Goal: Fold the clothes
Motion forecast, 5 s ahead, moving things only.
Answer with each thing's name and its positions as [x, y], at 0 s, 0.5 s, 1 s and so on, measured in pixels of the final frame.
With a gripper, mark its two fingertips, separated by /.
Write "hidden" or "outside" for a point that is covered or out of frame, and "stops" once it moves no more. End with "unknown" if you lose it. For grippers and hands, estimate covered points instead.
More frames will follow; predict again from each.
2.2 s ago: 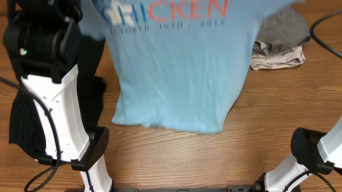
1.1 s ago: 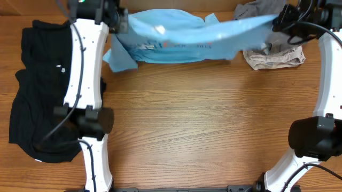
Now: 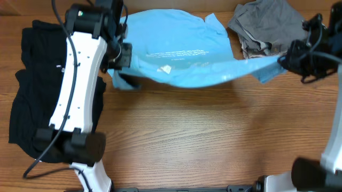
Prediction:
light blue t-shirt: [179, 54] [179, 71] [177, 80] stops
robot's left gripper: [119, 70]/[119, 70] [122, 105]/[122, 105] [130, 130]/[134, 130] [129, 128]/[140, 129] [127, 80]/[153, 83] [102, 68]/[129, 63] [100, 68]/[127, 64] [97, 69]/[125, 64] [95, 69]/[123, 64] stops
robot's right gripper: [283, 67]/[284, 67] [270, 115]/[270, 115] [268, 122]/[272, 125] [263, 109]/[273, 115] [229, 102]/[244, 104] [188, 112]/[202, 112] [190, 114]/[200, 113] [185, 117]/[195, 115] [185, 117]/[193, 114] [192, 118]/[192, 118] [204, 125]/[204, 125]

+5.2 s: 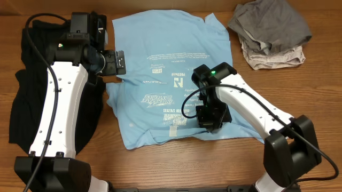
light blue t-shirt: [177, 81] [178, 83] [179, 86] [181, 89] [181, 90] [181, 90] [191, 91] [218, 103] [226, 106] stops
robot's left gripper: [93, 70]/[122, 66] [93, 70]/[122, 67] [93, 70]/[122, 67] [93, 67]/[122, 66] [106, 66]/[131, 69] [109, 59]/[133, 63] [109, 55]/[134, 60] [117, 53]/[140, 58] [133, 43]/[153, 49] [140, 45]/[158, 51] [153, 46]/[153, 46]
robot's right gripper: [209, 132]/[209, 132] [197, 154]/[197, 154] [190, 161]/[212, 160] [195, 119]/[216, 122] [207, 111]/[218, 114] [222, 113]/[230, 116] [248, 106]/[255, 114] [284, 110]/[293, 126] [275, 76]/[290, 90] [261, 77]/[279, 88] [263, 79]/[277, 87]

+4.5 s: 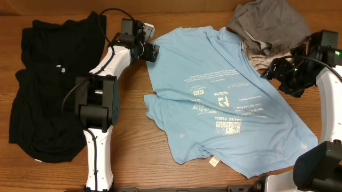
light blue t-shirt: [226, 106] [224, 105] [216, 100] [198, 88] [176, 81] [158, 79] [158, 79] [158, 79] [165, 80] [172, 81] [173, 82]
robot's left gripper: [140, 45]/[158, 51] [153, 45]/[153, 46] [130, 9]/[130, 10] outside [76, 20]/[77, 20] [58, 49]/[58, 49] [53, 55]/[65, 52] [57, 55]/[69, 51] [60, 54]/[72, 50] [68, 52]/[80, 49] [72, 58]/[85, 55]
robot's right gripper: [261, 77]/[279, 88] [263, 79]/[277, 87] [242, 82]/[256, 87] [193, 105]/[208, 105] [197, 124]/[213, 125] [206, 128]/[221, 132] [223, 118]/[230, 120] [225, 121]/[226, 121] [248, 103]/[248, 103] [274, 83]/[284, 92] [268, 70]/[285, 83]

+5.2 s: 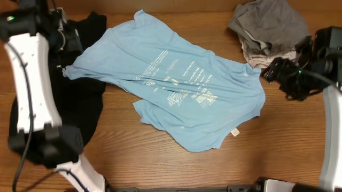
light blue t-shirt: [173, 82] [173, 82] [173, 82] [173, 82] [175, 83] [179, 84] [186, 83] stops
robot's left gripper: [65, 52]/[81, 47] [51, 58]/[69, 53] [48, 53]/[68, 47] [54, 59]/[73, 53] [55, 60]/[74, 54] [55, 60]/[74, 54] [60, 59]/[79, 54] [72, 62]/[89, 58] [102, 68]/[119, 68] [102, 94]/[103, 94] [99, 103]/[99, 103]
robot's right gripper: [259, 79]/[277, 90] [231, 116]/[248, 126] [205, 141]/[218, 148] [210, 144]/[222, 151] [217, 149]/[217, 149] [245, 138]/[245, 138] [282, 127]/[283, 127] [290, 98]/[302, 114] [264, 94]/[281, 108] [260, 94]/[278, 107] [261, 95]/[278, 108]

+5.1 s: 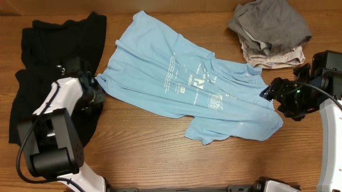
light blue t-shirt: [187, 83] [187, 83] [187, 83] [187, 83] [187, 83] [187, 83] [187, 83] [184, 85] [181, 86] [177, 89] [175, 91]
black garment: [58, 88] [53, 87] [51, 87] [48, 87] stops
robot's left gripper: [95, 104]/[95, 104] [60, 107]/[60, 107] [62, 102]/[63, 102] [42, 106]/[47, 101] [42, 77]/[53, 69] [88, 65]/[103, 63] [99, 85]/[111, 84] [105, 96]/[105, 96] [94, 98]/[94, 98] [82, 103]/[82, 103] [83, 103]/[84, 103]
robot's right gripper: [261, 95]/[278, 108] [261, 95]/[278, 108] [260, 95]/[278, 108] [260, 95]/[278, 107] [260, 94]/[279, 107] [260, 94]/[279, 107] [260, 94]/[279, 107] [260, 93]/[280, 106] [260, 98]/[279, 112] [259, 99]/[280, 114] [227, 119]/[246, 130]

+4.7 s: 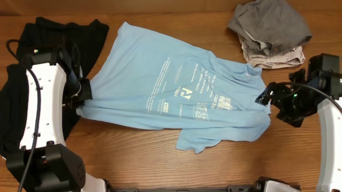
light blue t-shirt: [174, 91] [175, 91] [175, 91] [175, 91] [174, 93] [175, 92] [175, 92] [175, 89] [173, 95] stops
robot's left gripper: [81, 107]/[81, 107] [85, 99]/[86, 99] [88, 97]/[88, 97] [88, 97]/[88, 97] [77, 101]/[77, 101] [75, 103]/[75, 103] [77, 100]/[77, 100] [76, 97]/[76, 97] [66, 95]/[66, 95] [64, 105]/[65, 105] [73, 99]/[73, 99]
robot's right gripper: [255, 102]/[275, 116] [214, 133]/[231, 142] [201, 141]/[215, 147] [210, 147]/[210, 147] [223, 154]/[223, 154] [221, 146]/[221, 146] [224, 134]/[224, 134] [233, 128]/[233, 128] [243, 146]/[244, 146] [250, 152]/[250, 153] [250, 138]/[250, 138]

